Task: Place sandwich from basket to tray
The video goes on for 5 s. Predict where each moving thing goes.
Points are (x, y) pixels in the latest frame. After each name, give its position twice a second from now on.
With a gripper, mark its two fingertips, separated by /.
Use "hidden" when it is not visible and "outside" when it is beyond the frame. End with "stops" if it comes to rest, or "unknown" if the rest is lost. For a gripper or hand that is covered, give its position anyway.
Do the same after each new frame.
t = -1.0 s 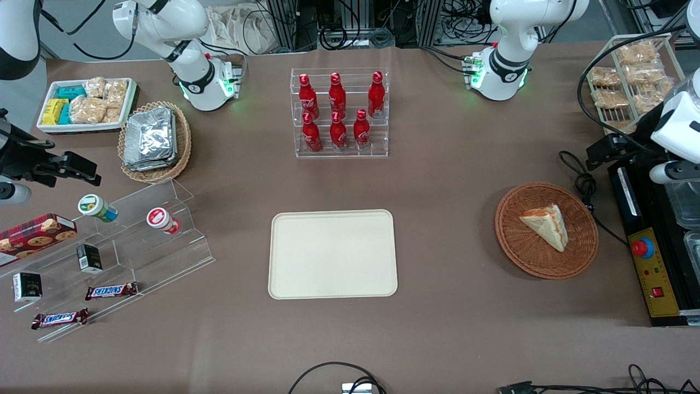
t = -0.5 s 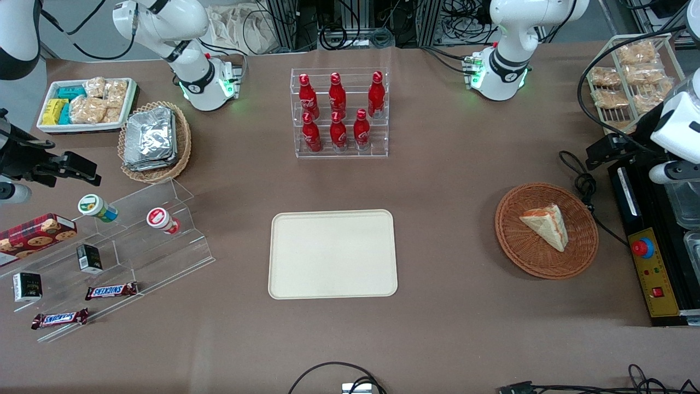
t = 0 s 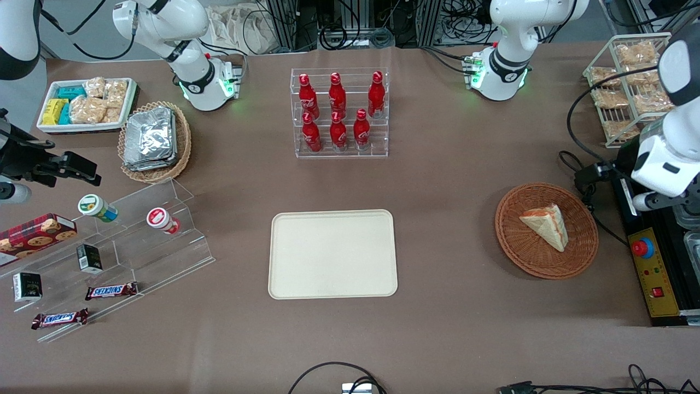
triangular sandwich: (547, 225) (547, 225) (547, 225) (547, 225) (547, 225) (547, 225) (546, 226) (540, 228) (534, 226) (490, 232) (432, 241)
gripper: (578, 183)/(617, 174) (564, 201)/(594, 187) (555, 209)/(579, 192) (551, 217)/(571, 199) (545, 226)/(563, 207) (540, 230)/(557, 211) (542, 227)/(550, 219) (537, 223)/(542, 219) (532, 218)/(538, 215) (490, 222)/(497, 221) (428, 226)/(434, 226)

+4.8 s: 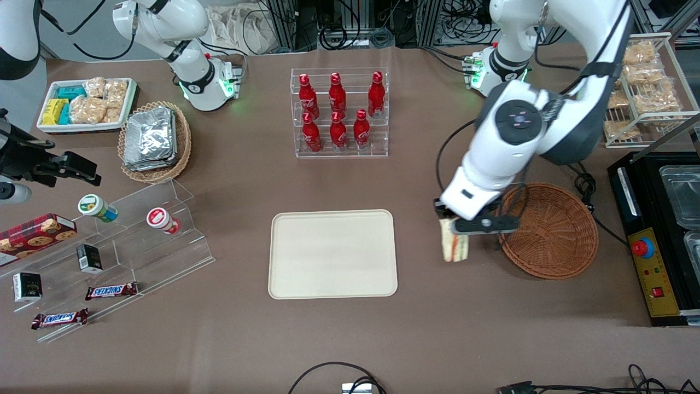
triangular sandwich: (454, 236) (400, 248) (379, 253) (363, 247) stops
gripper: (451, 222)/(458, 221) (396, 234)/(402, 234) (374, 242)/(380, 242) (363, 238)/(369, 238) (357, 239)/(372, 240) (348, 244)/(378, 244) (376, 254)/(408, 249) (441, 267)/(478, 255) (491, 257)/(532, 247) (537, 231)/(581, 225) (552, 216)/(597, 212)

